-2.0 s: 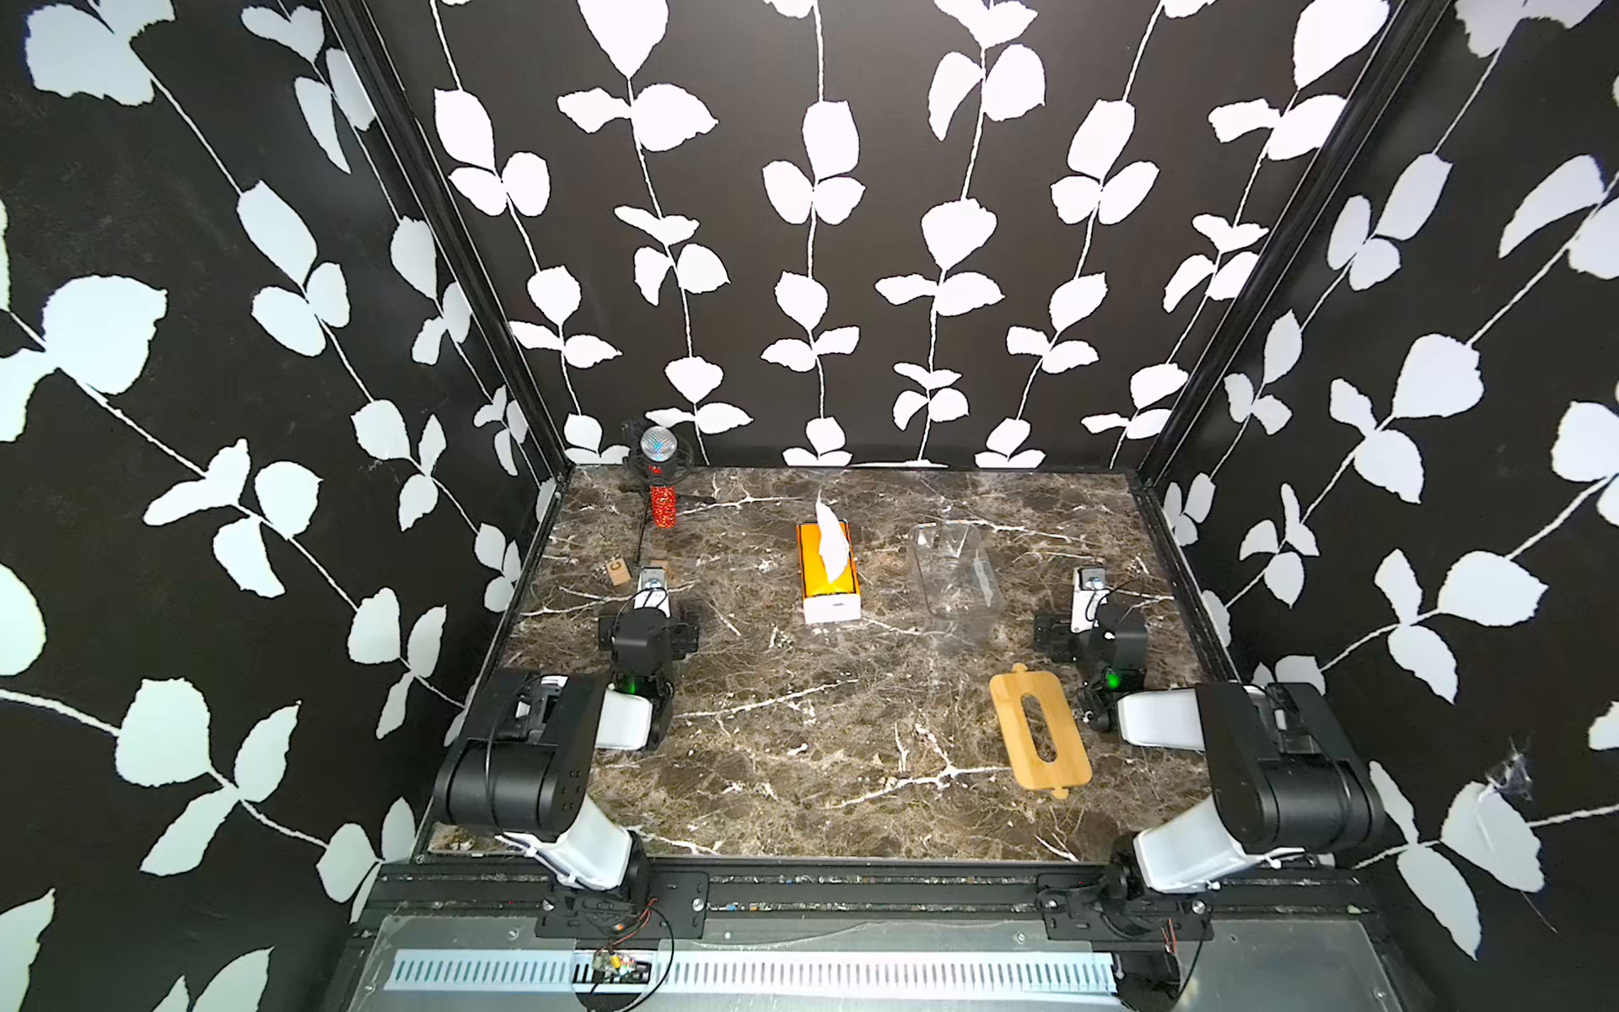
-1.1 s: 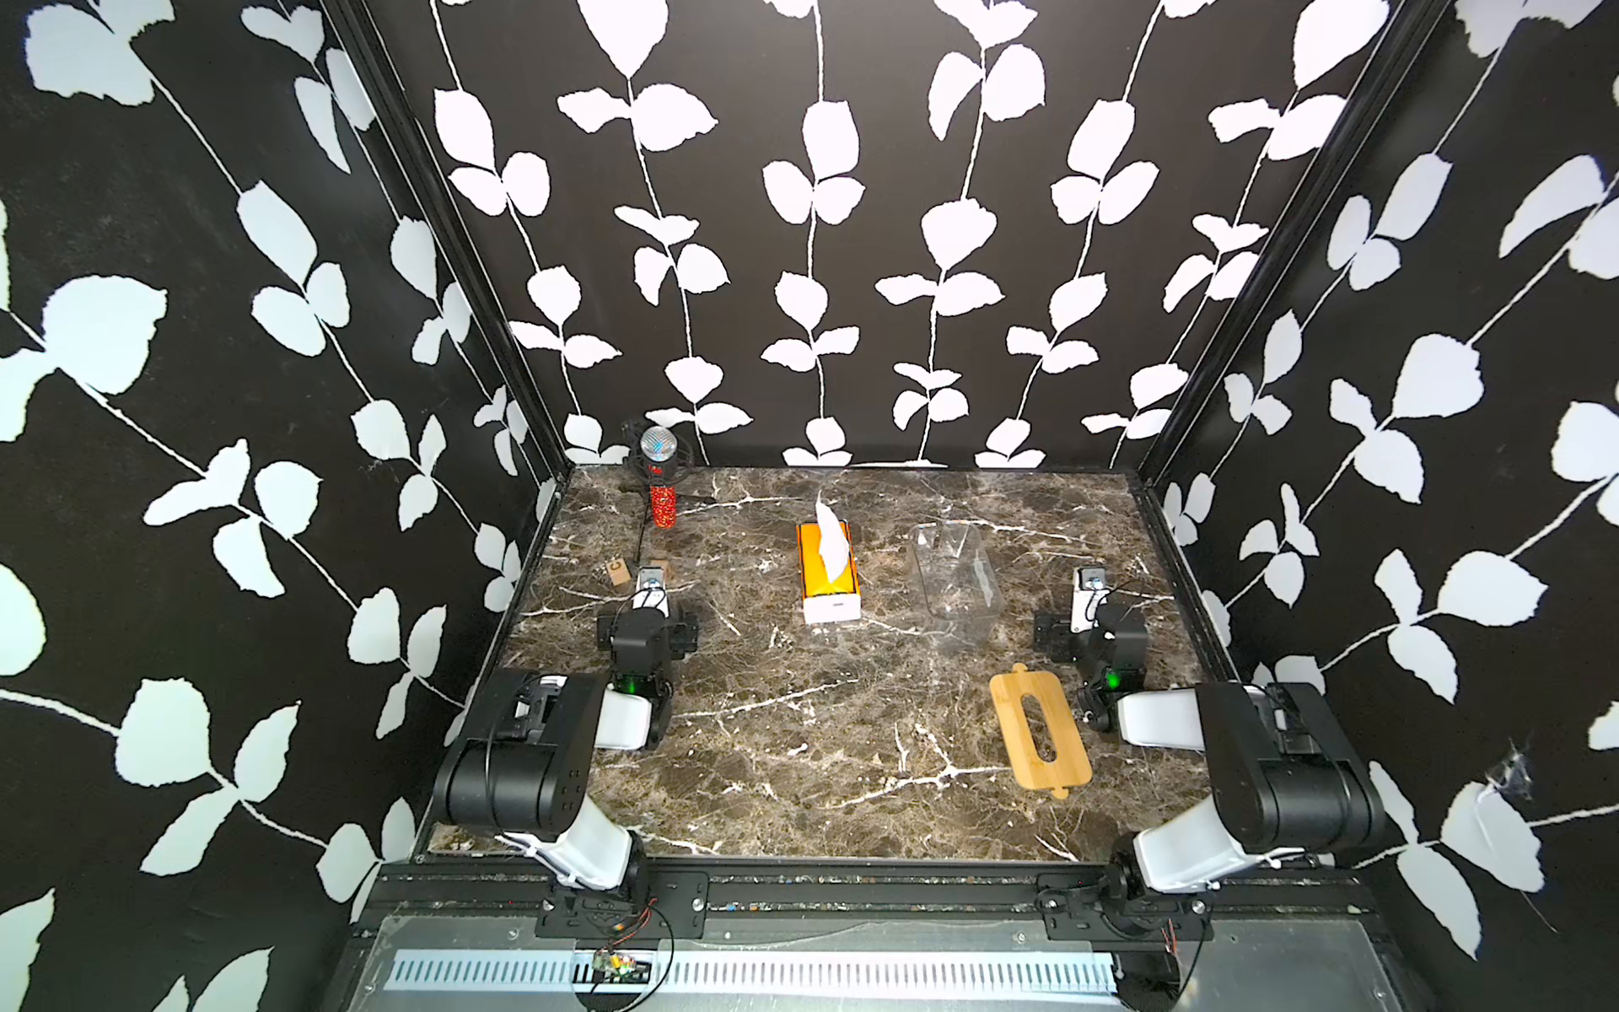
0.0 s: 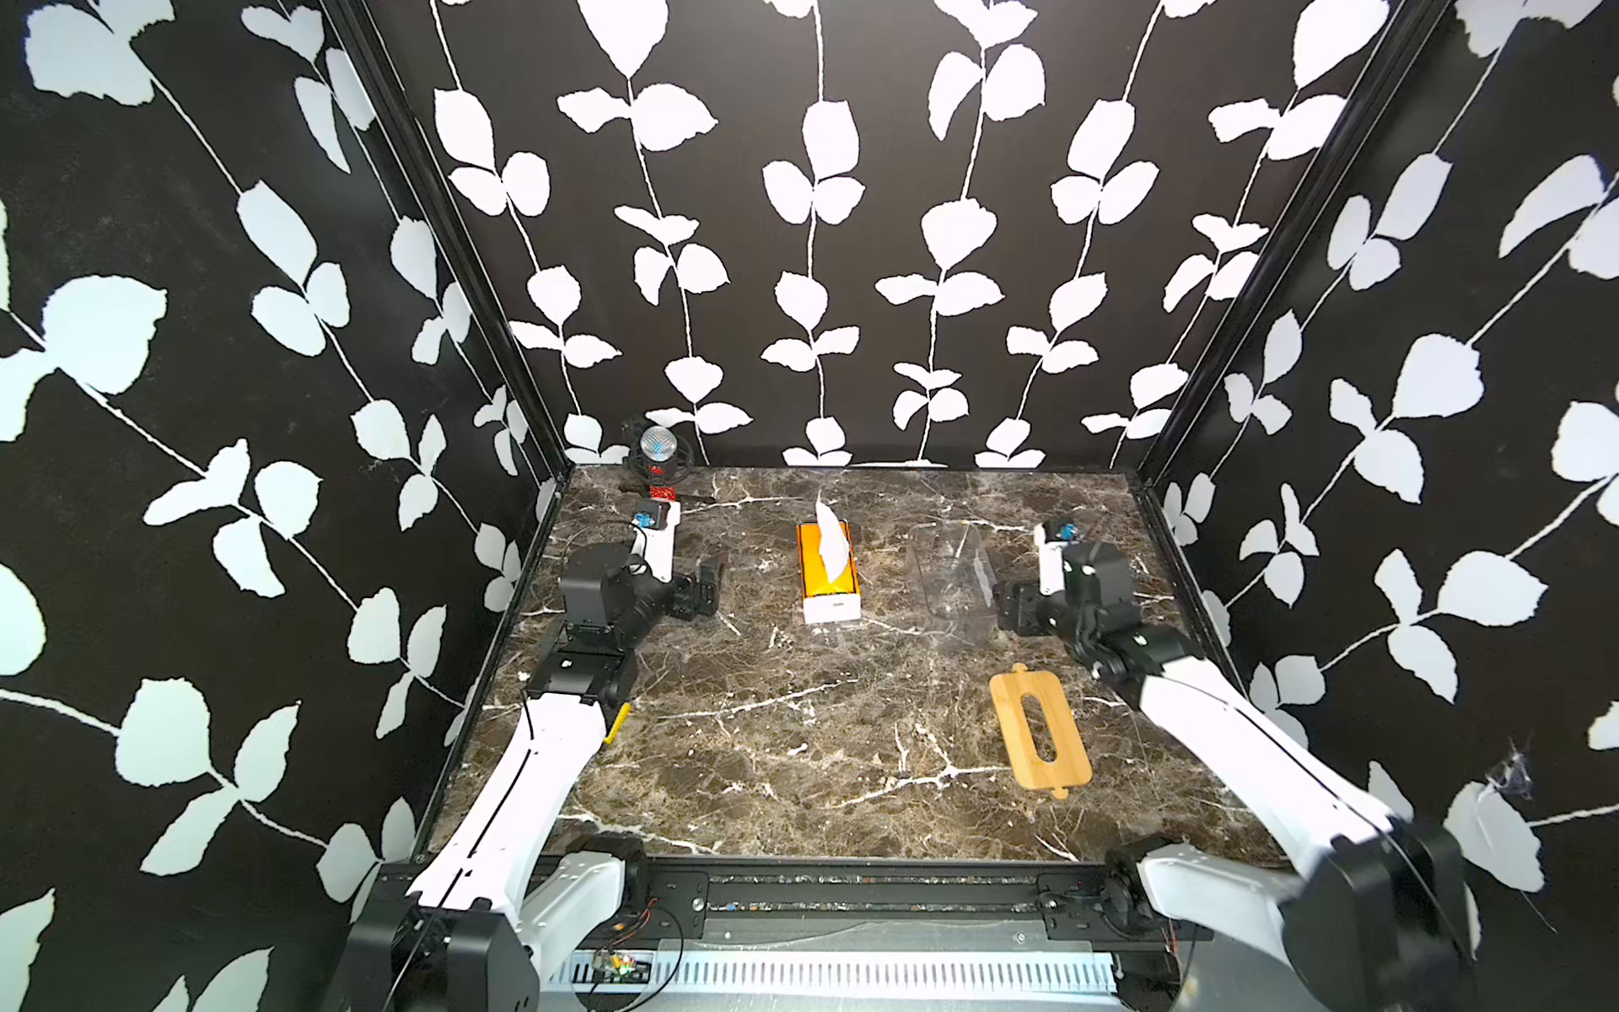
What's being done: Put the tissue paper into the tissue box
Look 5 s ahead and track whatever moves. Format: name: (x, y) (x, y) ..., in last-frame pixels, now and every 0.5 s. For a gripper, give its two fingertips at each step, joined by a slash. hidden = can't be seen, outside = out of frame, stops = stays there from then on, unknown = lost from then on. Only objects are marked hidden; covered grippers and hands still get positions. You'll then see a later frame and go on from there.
clear plastic tissue box: (954, 584) (954, 584) (954, 584) (954, 584) (927, 601) (868, 660) (847, 665) (837, 681) stops
robot's left gripper: (665, 541)/(725, 556) (682, 546)/(739, 570) (689, 549)/(745, 575) (699, 552)/(753, 581) (705, 550)/(757, 579) (667, 541)/(731, 565) (638, 546)/(708, 561) (641, 550)/(709, 562) (645, 555)/(712, 563) (698, 533)/(761, 538) (795, 516)/(855, 520)
robot's right gripper: (997, 588)/(1051, 586) (968, 560)/(1001, 559) (973, 554)/(988, 553) (979, 558)/(983, 558) (944, 548)/(947, 547) (857, 611)/(858, 608) (829, 622)/(829, 619) (818, 639)/(818, 636) (817, 651)/(817, 633) (847, 577)/(864, 538) (925, 587)/(960, 557)

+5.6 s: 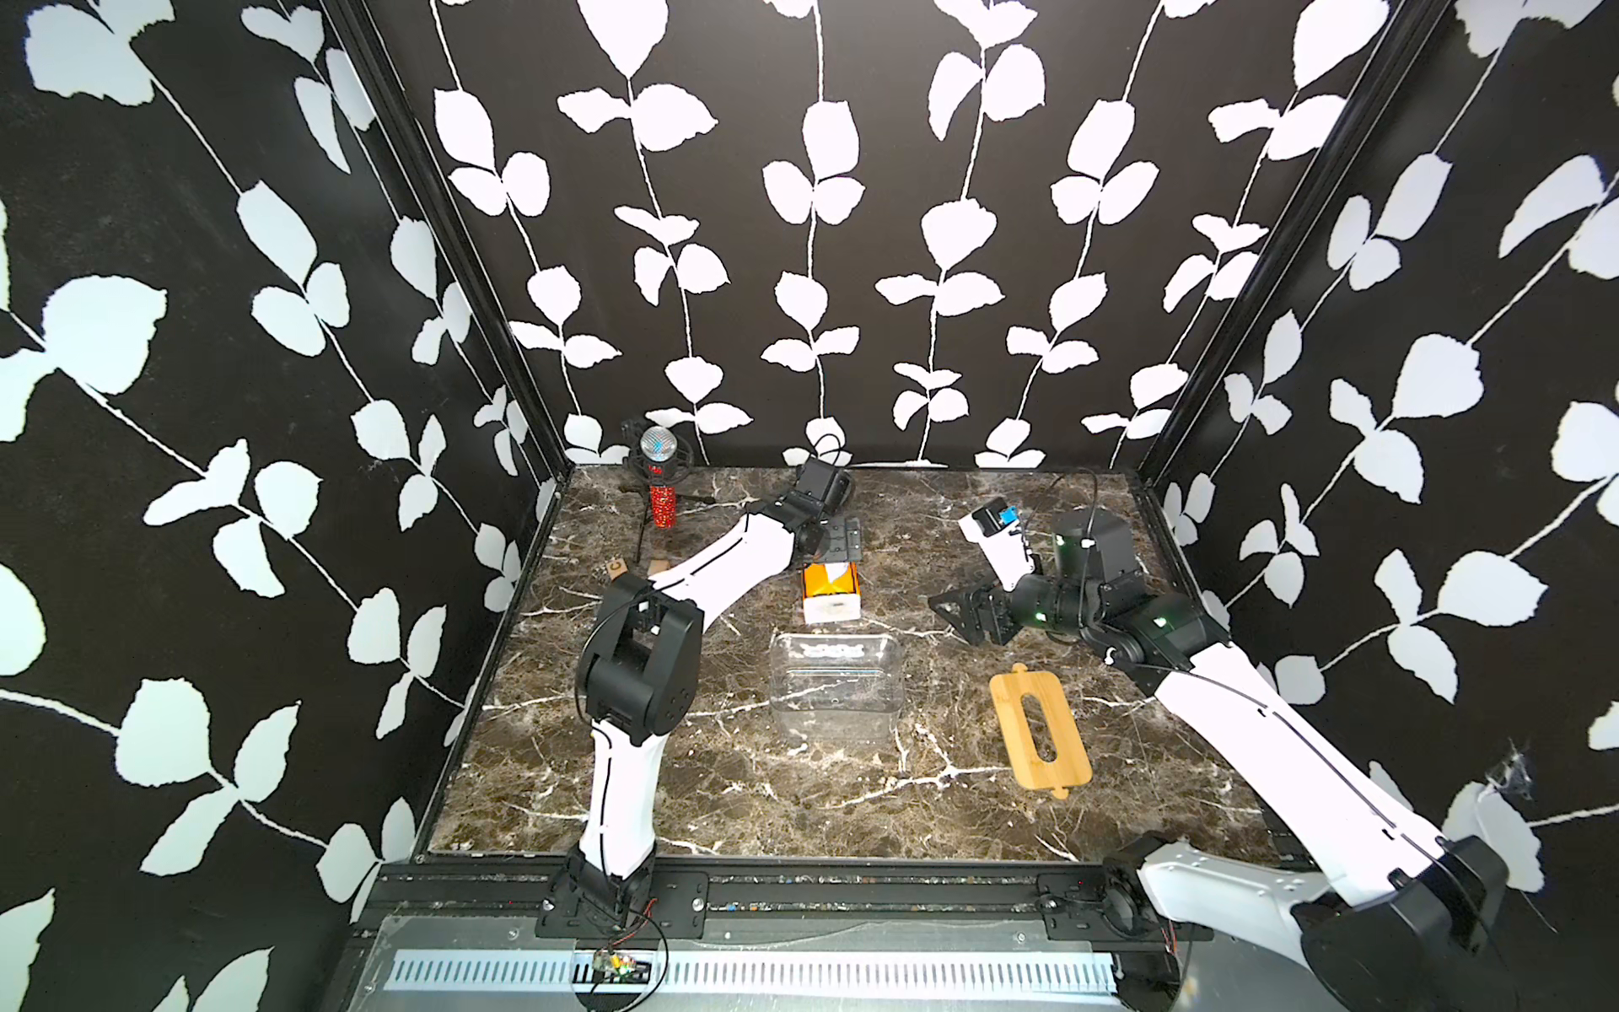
orange tissue pack: (830, 572) (832, 572) (834, 572) (841, 563) (851, 551) (851, 610) (849, 676) (850, 668) (843, 670) (839, 677) (836, 689)
robot's left gripper: (793, 547)/(850, 542) (802, 556)/(856, 546) (811, 567)/(854, 558) (820, 561)/(858, 557) (848, 506)/(882, 528) (847, 579)/(864, 621) (851, 656)/(858, 705) (860, 635)/(861, 688) (853, 641)/(854, 693) (846, 646)/(847, 698) (845, 656)/(847, 711)
robot's right gripper: (931, 602)/(967, 573) (931, 604)/(966, 575) (930, 608)/(965, 580) (930, 609)/(966, 581) (950, 603)/(987, 575) (971, 593)/(1011, 567) (975, 595)/(1016, 569) (973, 602)/(1013, 577) stops

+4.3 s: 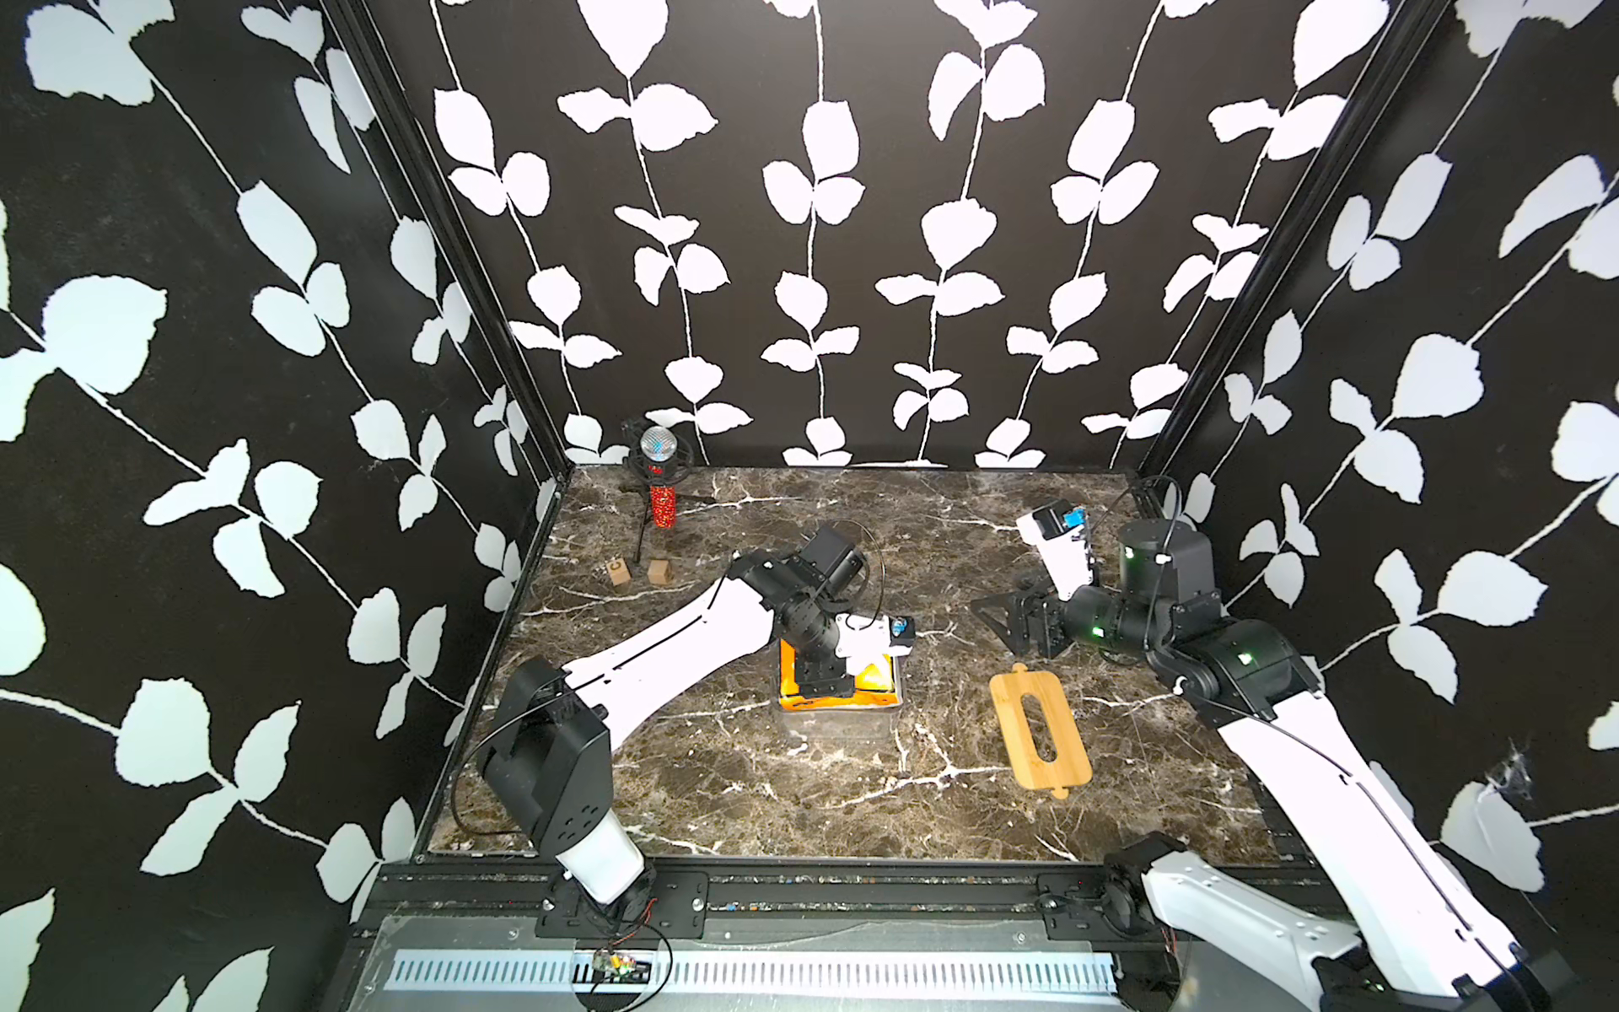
slotted wooden lid: (1040, 729) (1040, 729) (1040, 729) (1040, 729) (1040, 729) (1040, 729) (1038, 728) (1031, 723) (1023, 705) (1019, 680) (1017, 676)
robot's left gripper: (849, 644)/(849, 695) (845, 650)/(846, 704) (846, 656)/(850, 716) (838, 573)/(865, 644) (793, 571)/(841, 629) (800, 571)/(849, 628) (801, 573)/(849, 629) (800, 577)/(849, 633) (810, 574)/(860, 628) (896, 563)/(937, 593) (973, 606)/(999, 614)
robot's right gripper: (973, 605)/(1013, 580) (971, 607)/(1011, 582) (970, 613)/(1010, 589) (974, 628)/(1019, 616) (992, 688)/(1037, 686) (999, 718)/(1039, 717) (997, 728)/(1033, 724) (995, 724)/(1021, 721) (987, 698)/(1013, 696) (983, 669)/(1008, 664) (982, 666)/(1005, 660)

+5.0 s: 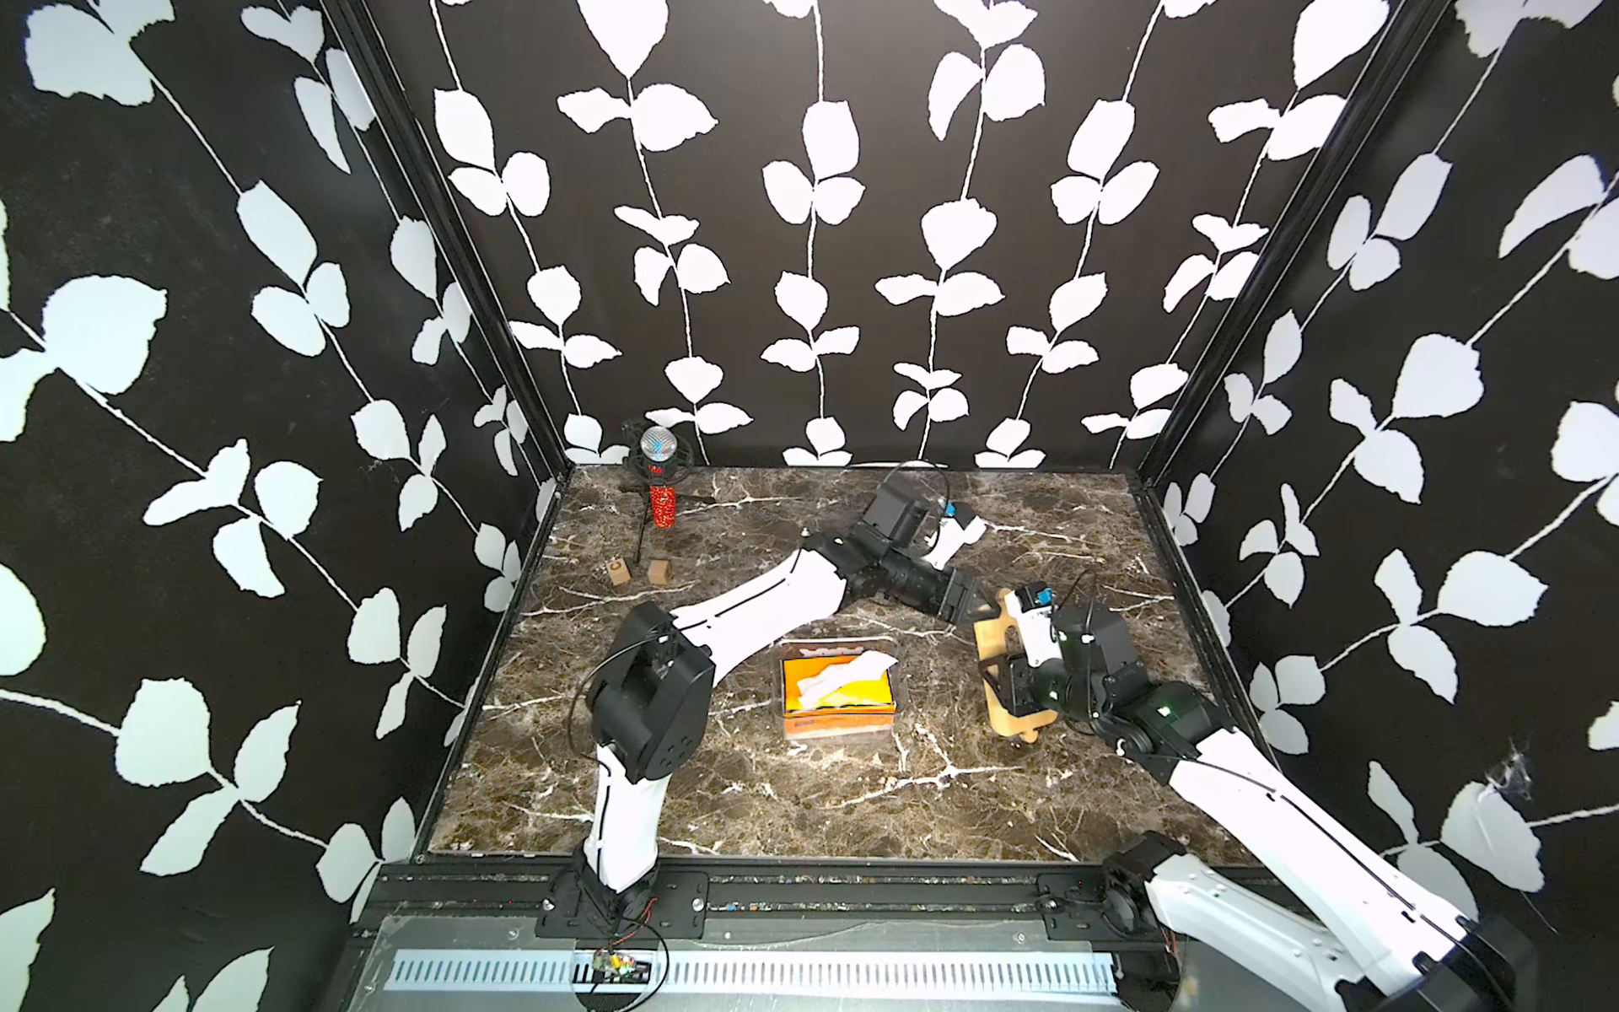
slotted wooden lid: (1017, 676) (1015, 678) (1017, 668) (1006, 623) (941, 549) (875, 526) (870, 539) (873, 534) (867, 540) (861, 546) (851, 591)
robot's left gripper: (971, 602)/(998, 611) (990, 621)/(997, 622) (1000, 621)/(1002, 621) (981, 587)/(983, 586) (897, 519)/(899, 519) (828, 521)/(830, 521) (817, 539)/(818, 538) (817, 538)/(818, 537) (823, 538)/(823, 536) (802, 561)/(824, 549) (720, 579)/(780, 580)
robot's right gripper: (982, 666)/(1005, 660) (979, 669)/(1003, 663) (983, 668)/(1009, 662) (996, 632)/(1038, 624) (1013, 604)/(1054, 608) (992, 575)/(1007, 593) (958, 537)/(958, 557) (946, 527)/(941, 543) (925, 533)/(923, 536) (913, 538)/(913, 542) (891, 575)/(892, 579)

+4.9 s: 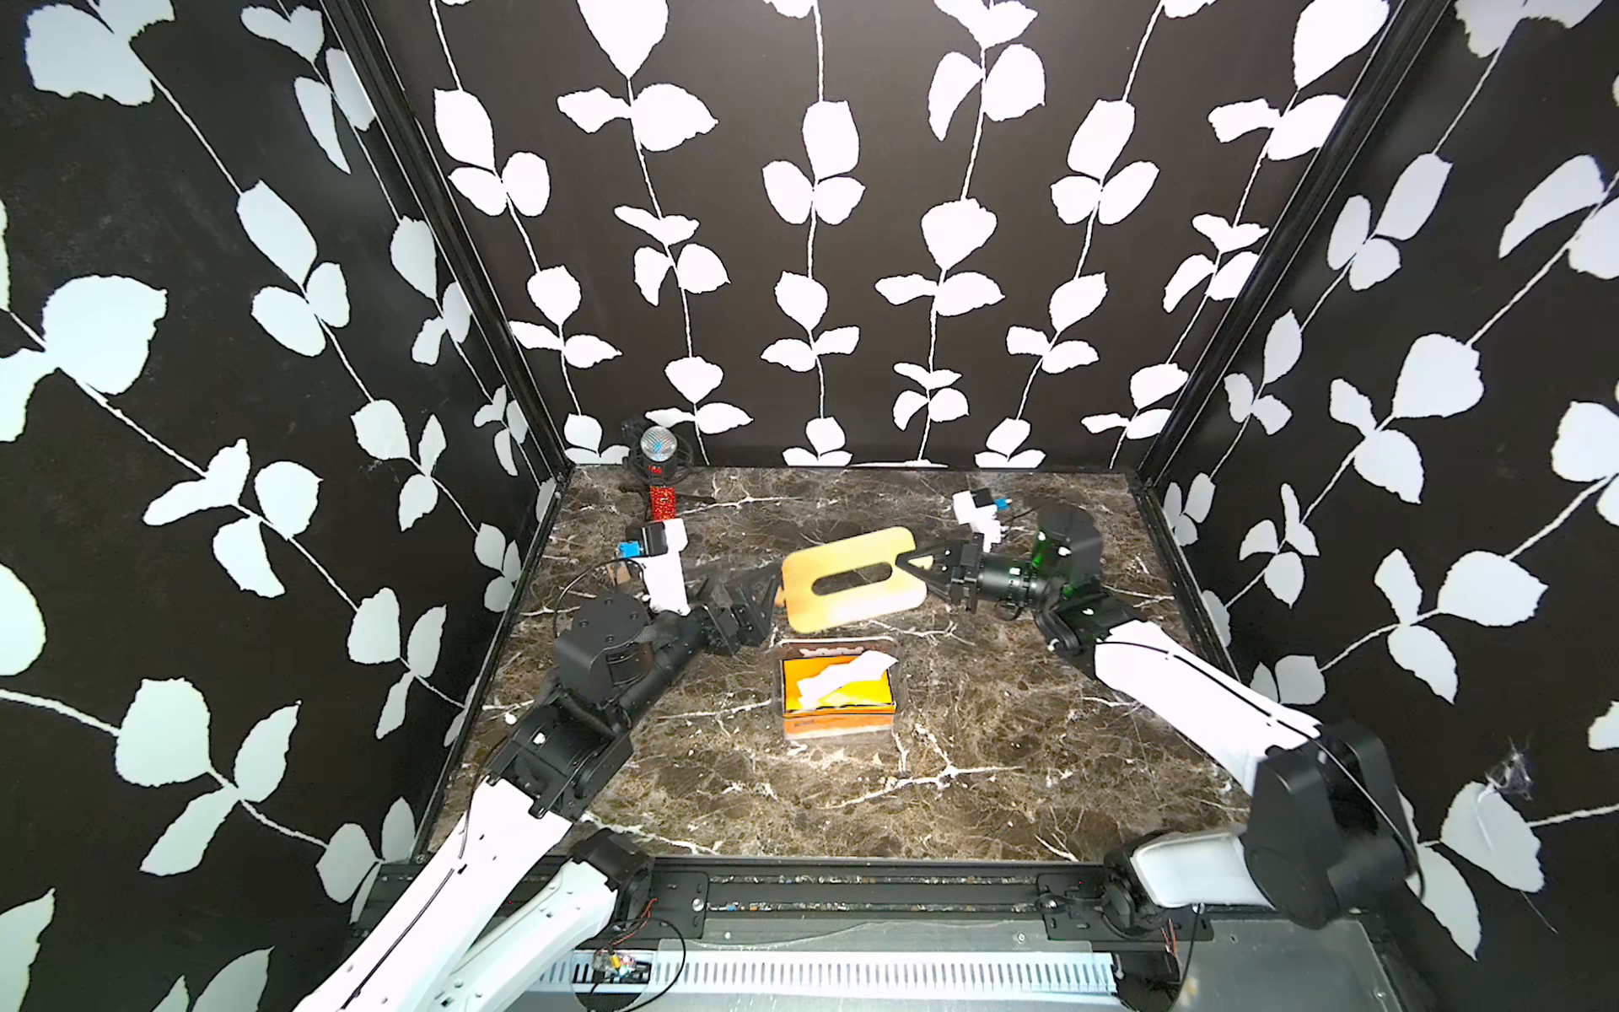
slotted wooden lid: (853, 579) (842, 638) (825, 663) (830, 659) (834, 659) (836, 662) (840, 664) stops
robot's left gripper: (722, 569)/(780, 570) (731, 609)/(791, 609) (733, 617)/(792, 615) (736, 621)/(794, 618) (740, 623)/(797, 619) (746, 625)/(801, 621) (757, 632)/(810, 624) (764, 636)/(815, 626) (775, 650)/(822, 635) stops
robot's right gripper: (897, 561)/(898, 564) (876, 608)/(878, 612) (863, 635)/(866, 638) (869, 632)/(871, 635) (875, 638)/(877, 641) (880, 645)/(882, 648) (884, 652)/(885, 655) (890, 653)/(892, 656) (879, 653)/(882, 657) (890, 650)/(892, 653) (896, 649)/(898, 653)

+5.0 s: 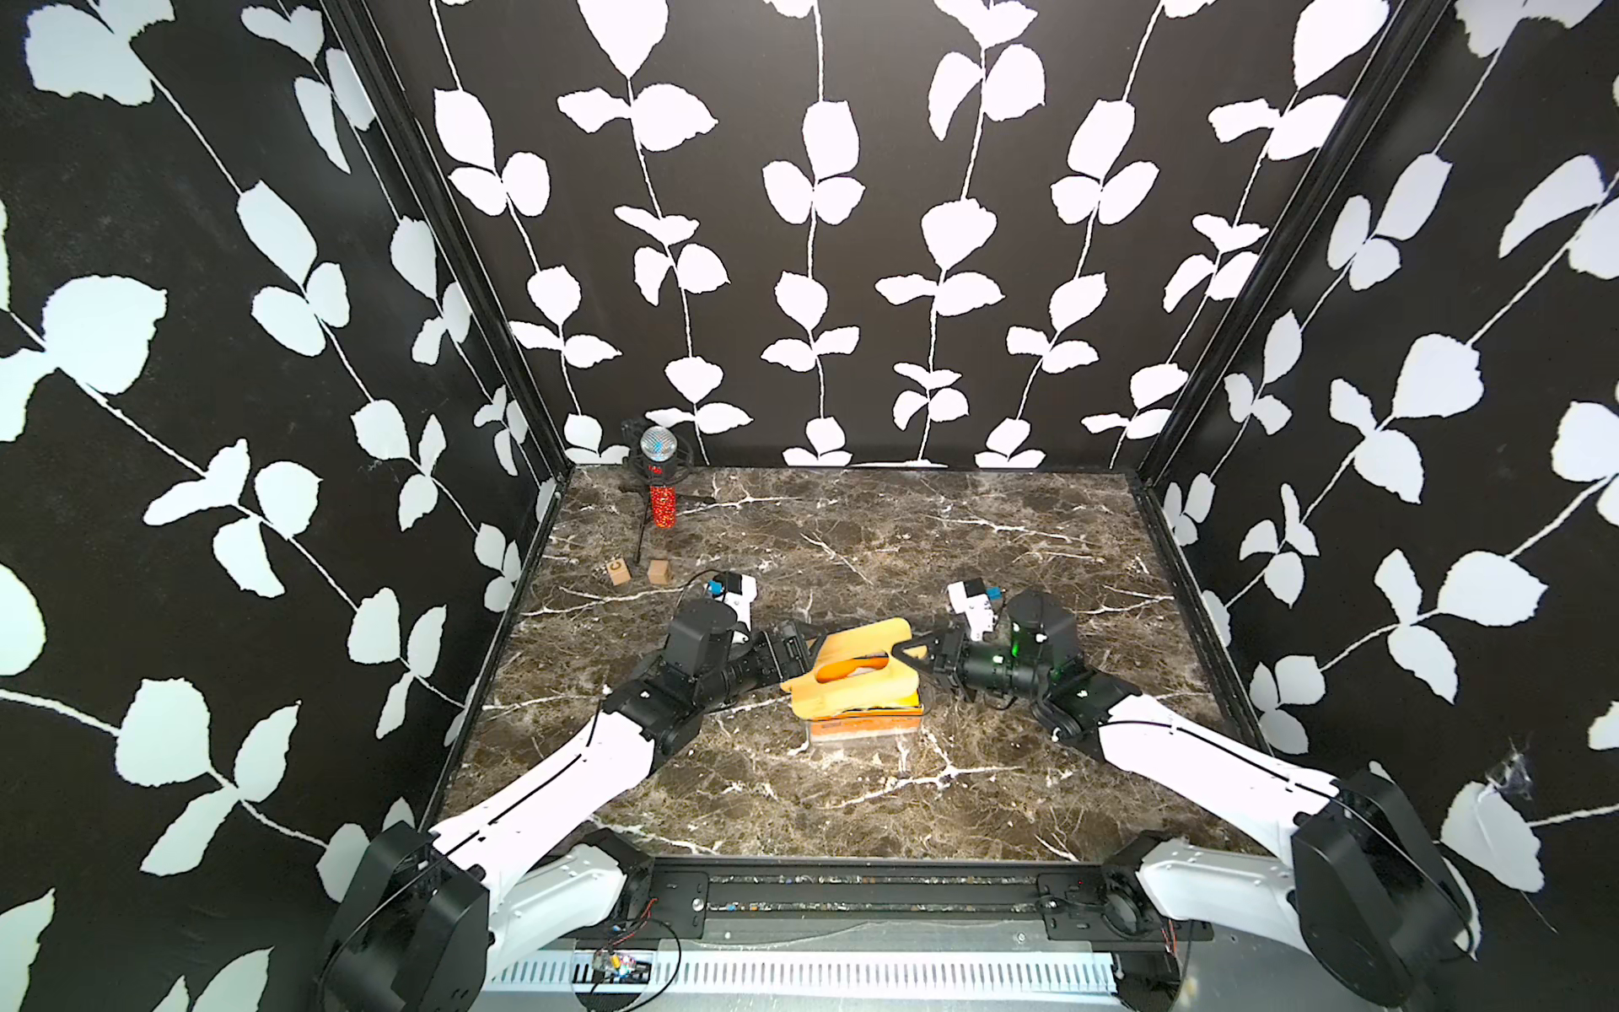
robot's left gripper: (778, 649)/(824, 634) (778, 649)/(824, 634) (778, 649)/(825, 634) (780, 650)/(826, 635) (783, 651)/(829, 636) (793, 652)/(837, 637) (808, 664)/(854, 649) (812, 660)/(860, 648) stops
robot's right gripper: (896, 649)/(898, 653) (903, 644)/(906, 647) (904, 650)/(907, 653) (912, 646)/(927, 658) (933, 646)/(960, 654) (920, 660)/(941, 669) (922, 658)/(930, 662) (918, 661)/(942, 674) (920, 664)/(958, 673) (926, 694)/(960, 698) (925, 691)/(963, 697)

